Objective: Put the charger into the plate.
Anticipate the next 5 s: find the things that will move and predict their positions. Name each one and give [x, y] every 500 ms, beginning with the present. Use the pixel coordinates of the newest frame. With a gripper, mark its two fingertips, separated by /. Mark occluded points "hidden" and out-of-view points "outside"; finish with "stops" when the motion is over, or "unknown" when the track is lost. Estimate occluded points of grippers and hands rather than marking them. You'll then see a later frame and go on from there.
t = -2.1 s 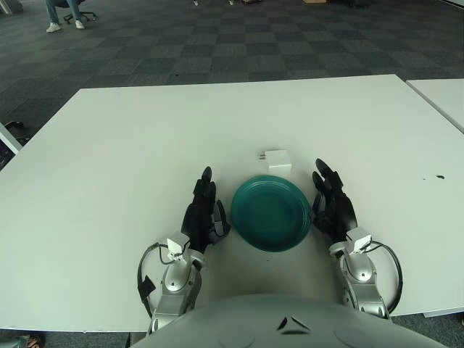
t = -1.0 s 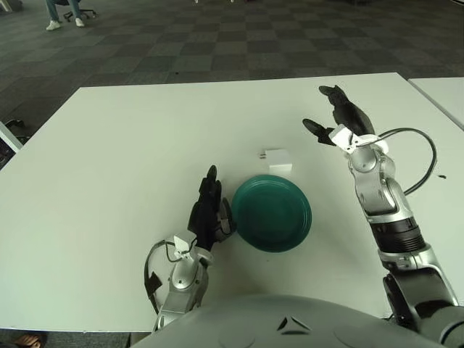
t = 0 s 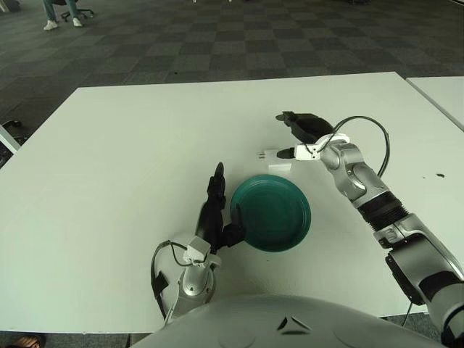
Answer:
white charger: [277, 160] [277, 160] [277, 160] [276, 155] [274, 152] stops
left gripper: [238, 204]/[220, 163] [232, 201]/[217, 166] [231, 200]/[218, 167] [232, 199]/[219, 166] [232, 199]/[219, 165] [231, 199]/[219, 165] [229, 199]/[217, 166] [230, 200]/[217, 166] [233, 203]/[218, 167] [236, 206]/[220, 167] [240, 209]/[223, 168]
right gripper: [278, 154]/[276, 117] [277, 163]/[274, 127] [276, 171]/[273, 135] [277, 167]/[275, 136] [277, 165]/[277, 136] [281, 162]/[281, 136] [279, 164]/[277, 137] [281, 167]/[276, 138] [283, 165]/[273, 135] [283, 162]/[269, 131] [283, 160]/[268, 129]

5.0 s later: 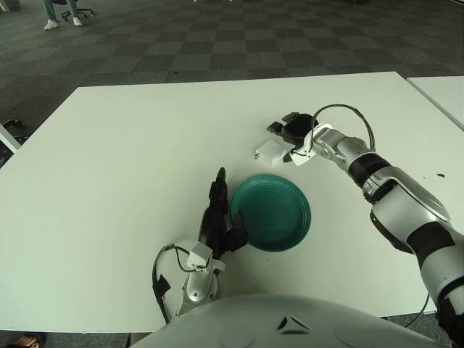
left gripper: [240, 209]/[223, 168] [241, 210]/[223, 168] [240, 209]/[222, 168] [240, 209]/[221, 168] [238, 206]/[219, 167] [236, 203]/[218, 167] [234, 201]/[216, 167] [232, 201]/[215, 168] [230, 202]/[213, 170] stops
right gripper: [283, 160]/[268, 129] [280, 160]/[264, 129] [275, 163]/[258, 132] [270, 166]/[253, 136] [268, 168]/[252, 138] [266, 170]/[252, 140] [264, 171]/[252, 142] [263, 172]/[254, 142] [262, 172]/[256, 143] [261, 171]/[257, 143] [260, 169]/[260, 143]

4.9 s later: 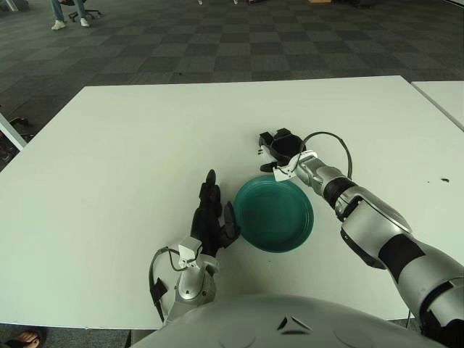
white charger: [274, 155] [275, 154] [276, 154] [287, 144] [286, 140] [278, 144] [274, 166] [273, 194] [272, 207] [270, 219] [267, 217]
left gripper: [228, 202]/[212, 170] [228, 202]/[212, 169] [228, 200]/[212, 167] [226, 198]/[211, 165] [224, 198]/[211, 165] stops
right gripper: [260, 169]/[260, 143] [260, 168]/[262, 142] [260, 167]/[263, 141] [275, 158]/[277, 132] [277, 156]/[275, 128] [272, 162]/[263, 132] [272, 188]/[257, 154] [274, 217]/[254, 182] [275, 228]/[253, 193] [277, 239]/[252, 204] [275, 236]/[251, 201]

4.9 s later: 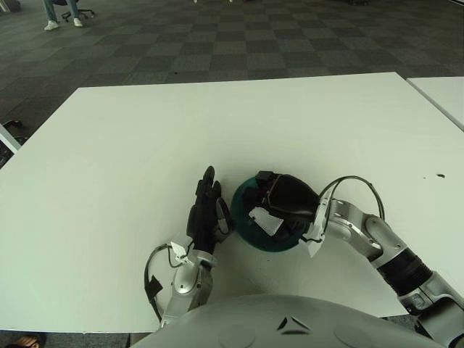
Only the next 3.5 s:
white charger: [267, 220] [268, 208] [257, 206] stops
right gripper: [276, 239]/[252, 203] [273, 227]/[251, 195] [268, 224]/[239, 182] [278, 221]/[238, 172] [277, 196]/[250, 149] [322, 172]/[311, 146] [348, 162]/[338, 140] [352, 172]/[343, 149]

